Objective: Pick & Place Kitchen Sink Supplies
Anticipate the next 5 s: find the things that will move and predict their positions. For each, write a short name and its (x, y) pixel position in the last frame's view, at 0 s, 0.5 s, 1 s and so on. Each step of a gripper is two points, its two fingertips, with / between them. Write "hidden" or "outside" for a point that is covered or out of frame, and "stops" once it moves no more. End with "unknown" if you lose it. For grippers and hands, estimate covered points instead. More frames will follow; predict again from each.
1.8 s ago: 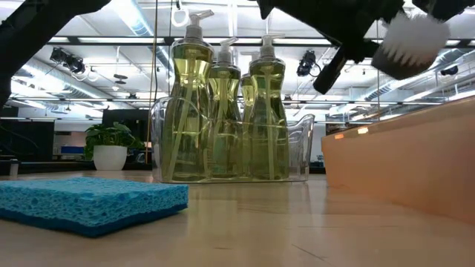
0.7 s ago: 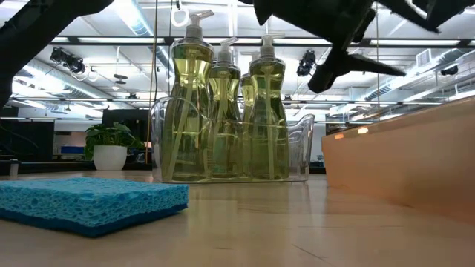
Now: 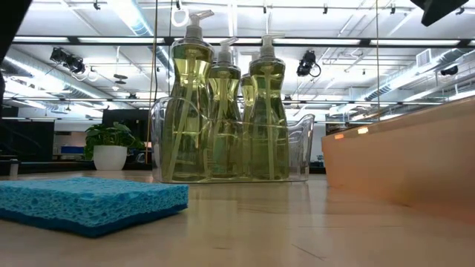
blue sponge: (83, 203) (83, 203) (83, 203) (83, 203) (82, 203) (74, 204) (61, 206) (90, 211) (99, 214) (99, 214) (90, 214)
robot's left gripper: outside outside (128, 119)/(59, 107) (113, 151)/(49, 143) (106, 178)/(47, 171) (79, 177)/(47, 172) (53, 172)/(52, 172) (115, 112)/(115, 112) (140, 111)/(132, 108) (154, 143)/(103, 128) (130, 192)/(69, 182)
robot's right gripper: outside/(428, 24) (468, 5)/(425, 30) outside/(425, 22) outside/(429, 21) outside/(429, 21) outside/(427, 22) outside/(424, 22) outside/(421, 22) stops

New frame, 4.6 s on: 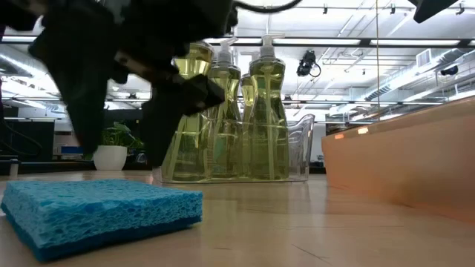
blue sponge: (99, 214) (88, 214) (99, 167) (191, 74) hidden (269, 24) (249, 57) hidden hidden hidden hidden
robot's left gripper: (151, 160)/(90, 145) (117, 195)/(63, 186) (90, 188)/(88, 187) (209, 86)/(208, 86) outside (252, 34)/(252, 34) (237, 63)/(237, 63) (229, 103)/(229, 103) (224, 116)/(225, 116) (222, 103)/(227, 100) (213, 65)/(218, 55)
robot's right gripper: outside/(420, 22) outside/(420, 22) outside/(419, 22) outside/(419, 22) outside/(419, 22) outside/(412, 17) outside/(400, 19) (404, 0)/(391, 26) (390, 10)/(382, 33) (386, 18)/(374, 34) (385, 24)/(370, 36)

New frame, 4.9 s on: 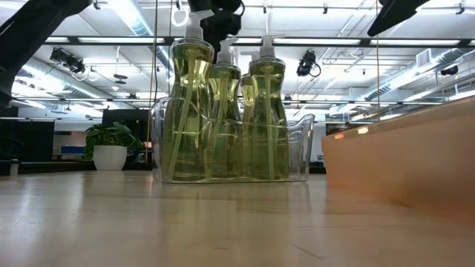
robot's left gripper: (216, 72)/(222, 64) (201, 14)/outside outside (100, 17)/outside outside outside outside outside outside outside outside
robot's right gripper: (385, 23)/(371, 36) (385, 24)/(369, 36) (387, 11)/(367, 27) (384, 6)/(365, 24) (383, 6)/(365, 23) (383, 7)/(364, 24) (384, 10)/(366, 26) stops

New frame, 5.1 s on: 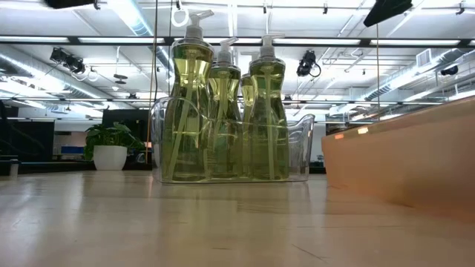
black dish brush with white bristles: hidden hidden (197, 4) (267, 1) hidden hidden hidden hidden hidden hidden (373, 7)
yellow soap pump bottle: (189, 105) (190, 106) (191, 107) (200, 107) stops
robot's right gripper: (387, 10)/(367, 26) outside/(381, 18) outside outside outside outside outside outside outside outside outside

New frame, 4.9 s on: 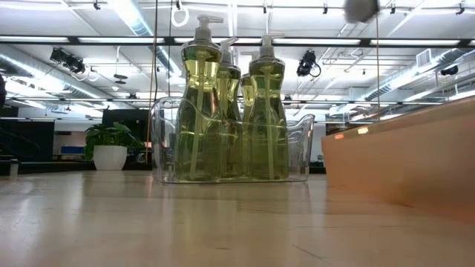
black dish brush with white bristles: (362, 3) (415, 25) (447, 39) hidden hidden hidden hidden hidden hidden hidden hidden
robot's right gripper: outside (405, 8)/(394, 15) (455, 40)/(435, 40) outside/(438, 73) (436, 63)/(406, 68) (379, 44)/(379, 45) (343, 35)/(343, 35) (360, 19)/(360, 19) (354, 24)/(353, 26) stops

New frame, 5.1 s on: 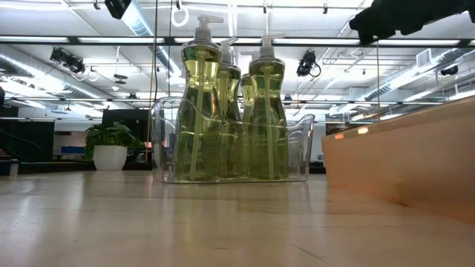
robot's left gripper: outside outside outside outside outside outside outside outside outside (154, 2)/outside (137, 9)/(136, 7)
robot's right gripper: (354, 25)/(352, 26) (364, 56)/(362, 57) (366, 73)/(365, 73) (373, 85)/(372, 86) (376, 74)/(375, 74) (370, 68)/(370, 68) stops

